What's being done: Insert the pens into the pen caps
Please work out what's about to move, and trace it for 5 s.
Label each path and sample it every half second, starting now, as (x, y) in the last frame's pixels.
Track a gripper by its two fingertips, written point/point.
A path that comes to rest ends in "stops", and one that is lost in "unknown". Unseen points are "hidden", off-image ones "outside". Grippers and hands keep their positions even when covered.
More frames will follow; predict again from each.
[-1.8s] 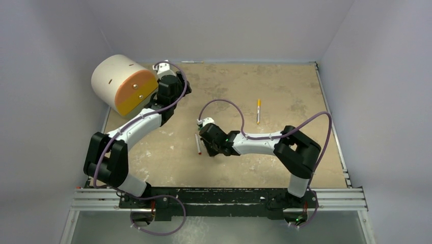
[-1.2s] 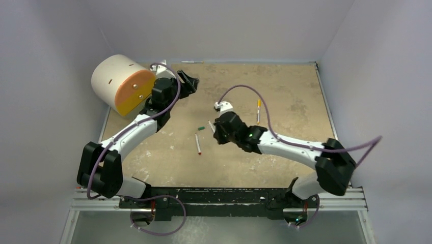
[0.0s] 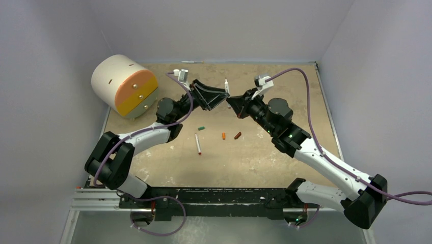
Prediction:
white pen with green tip: (227, 94) (227, 93) (227, 90) (227, 90) (223, 89) (213, 90) (206, 93) (198, 93) (182, 92) stops
robot's left gripper: (227, 90)/(229, 94) (231, 92)/(231, 92) (231, 89)/(231, 89) (231, 88)/(231, 89) (229, 88)/(229, 88) (216, 87)/(217, 87) (208, 92)/(209, 92) (203, 92)/(204, 92) (183, 90)/(184, 89) stops
robot's right gripper: (229, 97)/(229, 97) (227, 98)/(229, 97) (227, 99)/(228, 98) (228, 98)/(228, 98) (227, 106)/(236, 103) (236, 130)/(239, 130) (227, 129)/(229, 129) (212, 127)/(221, 124) (199, 120)/(205, 117) (196, 128)/(205, 123) (200, 127)/(205, 125)

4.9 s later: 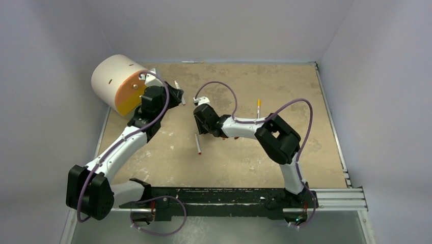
white pen with green tip: (180, 93) (180, 92) (180, 92) (180, 92) (180, 92) (181, 95) (181, 96) (187, 97) (203, 97) (220, 104) (223, 106)
green pen cap: hidden hidden hidden (204, 136) hidden hidden hidden (215, 107) (223, 90) (224, 86) (224, 86)
robot's left gripper: (180, 91)/(182, 91) (181, 91)/(182, 90) (181, 90)/(182, 90) (181, 90)/(182, 89) (181, 90)/(182, 90) (181, 94)/(183, 93) (182, 95)/(183, 94) (186, 95)/(187, 94) (209, 95)/(210, 96) (224, 102)/(224, 103) (227, 107)/(227, 108)
robot's right gripper: (200, 127)/(205, 125) (205, 132)/(209, 129) (203, 138)/(207, 132) (201, 129)/(204, 125) (202, 134)/(206, 130) (204, 135)/(206, 133) (204, 133)/(204, 133) (213, 120)/(213, 120) (224, 89)/(224, 89) stops

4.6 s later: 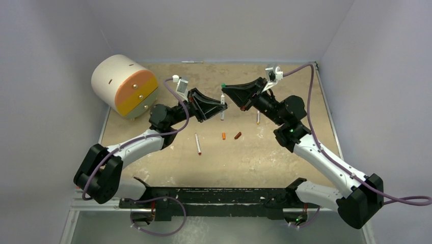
green pen cap: (223, 86) (224, 87) (224, 87) (224, 86) (224, 85) (225, 85) (228, 87) (229, 90) (230, 91) (231, 93) hidden

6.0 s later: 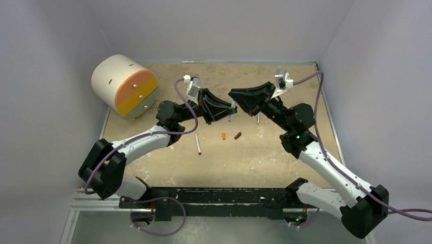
white pen with green tip: (232, 109) (235, 109) (238, 110) (239, 109) (238, 107) (235, 106) (231, 104) (228, 103) (226, 100) (221, 95) (219, 85)
robot's left gripper: (236, 107)/(236, 108) (240, 105)/(240, 107) (243, 109)/(243, 110) (242, 108)/(242, 109) (242, 105)/(242, 107) (238, 103)/(238, 104) (234, 102)/(234, 103) (233, 101)/(233, 103) (231, 98)/(230, 100) (226, 91)/(225, 93) (228, 86)/(228, 88)
robot's right gripper: (229, 93)/(230, 92) (234, 93)/(235, 92) (236, 98)/(237, 97) (235, 96)/(236, 96) (234, 95)/(235, 94) (231, 94)/(231, 93) (227, 94)/(228, 94) (226, 95)/(227, 94) (225, 94)/(226, 93) (223, 93)/(224, 93) (223, 97)/(226, 96)

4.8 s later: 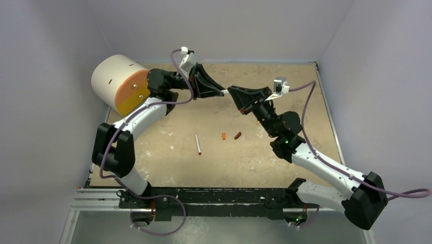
white pen with green tip: (219, 92) (219, 69) (227, 79) (231, 82) (237, 91) (239, 92) (240, 95) (256, 84) (252, 110) (252, 117) (254, 118)
green pen cap: hidden (226, 55) (231, 65) (235, 69) (243, 78) (245, 79) (247, 82) hidden hidden hidden hidden
robot's left gripper: (225, 90)/(225, 92) (221, 66)/(221, 68) (229, 76)/(229, 77) (233, 80)/(233, 81) (240, 89)/(240, 90) (241, 91)/(241, 91) (243, 94)/(243, 95) (219, 94)/(221, 97) (214, 93)/(217, 97) (215, 94)/(217, 98) (193, 97)/(202, 94)
robot's right gripper: (224, 93)/(225, 93) (223, 124)/(229, 119) (235, 103)/(245, 100) (230, 99)/(240, 96) (240, 83)/(248, 82) (241, 83)/(244, 83) (240, 82)/(241, 82) (255, 70)/(256, 70) (249, 103)/(251, 103) (250, 110)/(251, 110) (247, 95)/(257, 95)

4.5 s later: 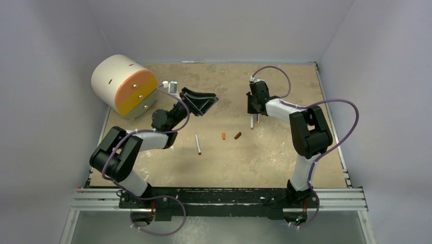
white pen with red end: (198, 144) (198, 144) (198, 144) (198, 144) (198, 144) (198, 144) (216, 128) (228, 118) (234, 110) stops
robot's left gripper: (215, 94)/(217, 98) (192, 99)/(201, 96) (188, 130)/(199, 127) (191, 141)/(200, 139) (192, 143)/(198, 141) (197, 141)/(198, 141) (217, 121)/(218, 121) (231, 110)/(232, 111) (234, 108)/(236, 108) (237, 108)/(239, 109) (241, 112)/(242, 113)
robot's right gripper: (250, 110)/(252, 110) (247, 93)/(257, 93) (246, 100)/(256, 100) (246, 102)/(256, 102) (246, 102)/(257, 102) (245, 103)/(255, 102) (233, 100)/(241, 97) (231, 101)/(238, 99) (233, 102)/(234, 101) stops

